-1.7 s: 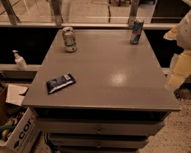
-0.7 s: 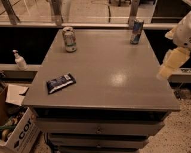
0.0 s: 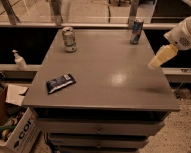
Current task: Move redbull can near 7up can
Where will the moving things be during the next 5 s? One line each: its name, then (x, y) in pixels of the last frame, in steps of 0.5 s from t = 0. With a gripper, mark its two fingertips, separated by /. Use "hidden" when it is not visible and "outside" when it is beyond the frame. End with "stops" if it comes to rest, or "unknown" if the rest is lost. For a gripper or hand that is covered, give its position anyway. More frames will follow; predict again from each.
robot gripper with yellow fingers: (151, 66)/(164, 35) (149, 66)/(163, 36) (144, 62)/(159, 35) (137, 56)/(156, 34) (134, 52)/(154, 32) (132, 47)/(152, 29) (131, 44)/(151, 28) (130, 42)/(148, 27) (128, 40)/(145, 27) (126, 38)/(141, 27) (124, 36)/(137, 27)

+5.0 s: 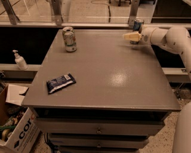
blue and silver Red Bull can: (137, 32) (137, 30) (136, 29) (132, 27) (125, 27) (122, 28) (113, 31) (104, 33) (97, 33) (92, 35) (87, 37)
robot gripper with yellow fingers: (124, 36)/(137, 27) (126, 34)/(135, 27) (128, 31)/(133, 27) (123, 30)/(128, 26) (115, 30)/(121, 26) (113, 32)/(118, 27) (104, 36)/(107, 29) (95, 39)/(99, 31) (89, 39)/(93, 31) (84, 40)/(87, 32) (79, 42)/(83, 35)

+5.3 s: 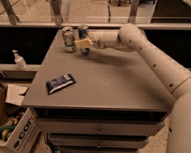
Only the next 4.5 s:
robot gripper with yellow fingers: (75, 43)/(79, 37) (73, 43)/(77, 37) (73, 45)/(77, 39) (73, 45)/(77, 39) (73, 45)/(78, 39) (74, 45)/(78, 38) (72, 50)/(82, 33) (75, 51)/(88, 32) (79, 52)/(94, 32) (91, 51)/(104, 30)

